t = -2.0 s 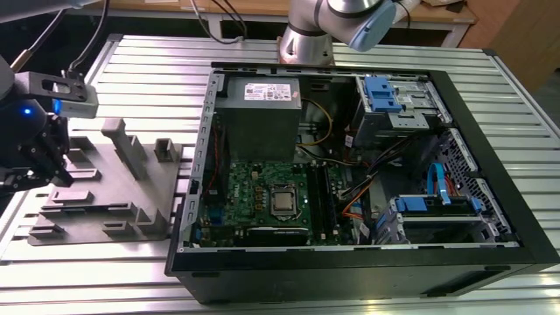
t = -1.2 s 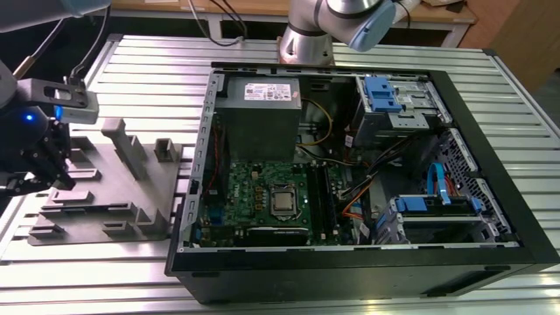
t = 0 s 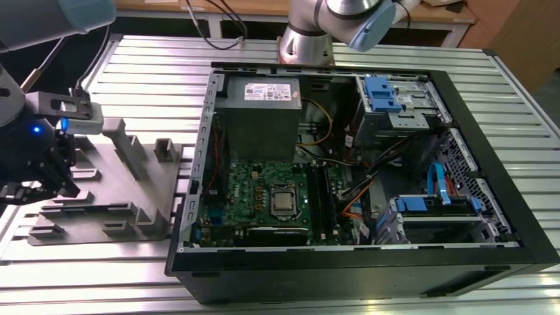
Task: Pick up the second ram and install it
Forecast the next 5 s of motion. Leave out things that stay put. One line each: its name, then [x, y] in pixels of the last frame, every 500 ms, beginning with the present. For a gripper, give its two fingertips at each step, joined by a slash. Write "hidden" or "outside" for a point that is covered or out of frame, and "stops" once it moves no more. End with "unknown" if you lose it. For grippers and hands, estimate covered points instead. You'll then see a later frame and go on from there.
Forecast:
gripper: [74, 194]/[74, 194] [76, 195]/[76, 195] [76, 196]/[76, 196] [76, 198]/[76, 198] [77, 200]/[77, 200] [79, 202]/[79, 202] [79, 203]/[79, 203] [81, 205]/[81, 205] [81, 205]/[81, 205] [81, 204]/[80, 206] [84, 199]/[77, 212]

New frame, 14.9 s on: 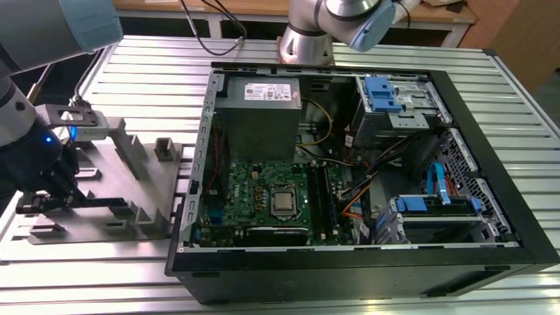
dark RAM stick: [81, 203] [78, 199] [74, 194] [70, 189] [64, 182] [58, 176] [51, 169] [43, 161] [33, 150] [22, 139] [13, 128]
gripper: [80, 201]/[80, 201] [76, 197]/[76, 197] [71, 193]/[71, 193] [65, 187]/[65, 187] [58, 180]/[58, 180] [51, 173]/[51, 173] [45, 167]/[45, 167] [35, 157]/[35, 157] [24, 146]/[24, 146] [13, 135]/[13, 135] [1, 123]/[1, 123]

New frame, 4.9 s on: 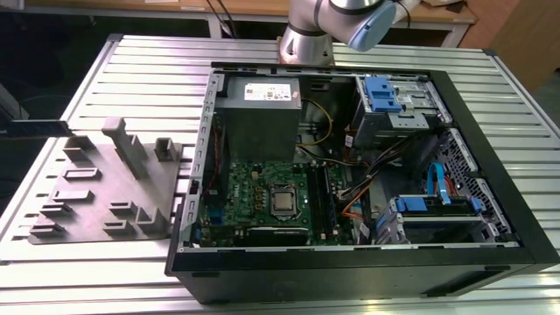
dark RAM stick: [14, 129] [7, 120] [4, 116] [5, 116] [10, 116] [19, 116] [32, 116] [45, 116] [59, 117] [73, 117] [86, 117]
gripper: [4, 125]/[4, 125] outside outside outside outside [9, 112]/[9, 112] [23, 112]/[23, 112] [37, 112]/[37, 112] [52, 112]/[52, 112] [68, 113]/[68, 113] [82, 113]/[82, 113]

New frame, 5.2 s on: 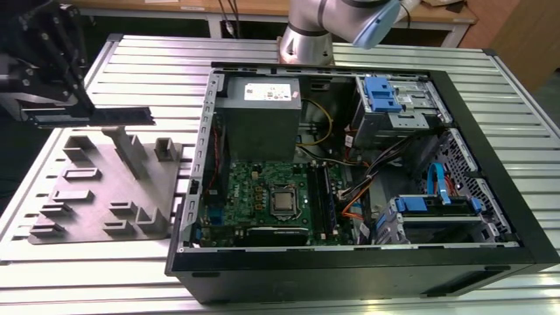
dark RAM stick: [91, 117] [107, 117] [124, 117] [144, 117] [164, 117] [183, 118] [200, 118] [217, 118] [235, 119] [253, 119] [270, 119]
gripper: [88, 113]/[88, 113] [105, 113]/[105, 113] [123, 113]/[123, 113] [142, 114]/[142, 114] [162, 114]/[162, 114] [181, 114]/[181, 114] [198, 114]/[198, 114] [216, 115]/[216, 115] [233, 115]/[233, 115] [252, 116]/[252, 116] [268, 116]/[268, 116]

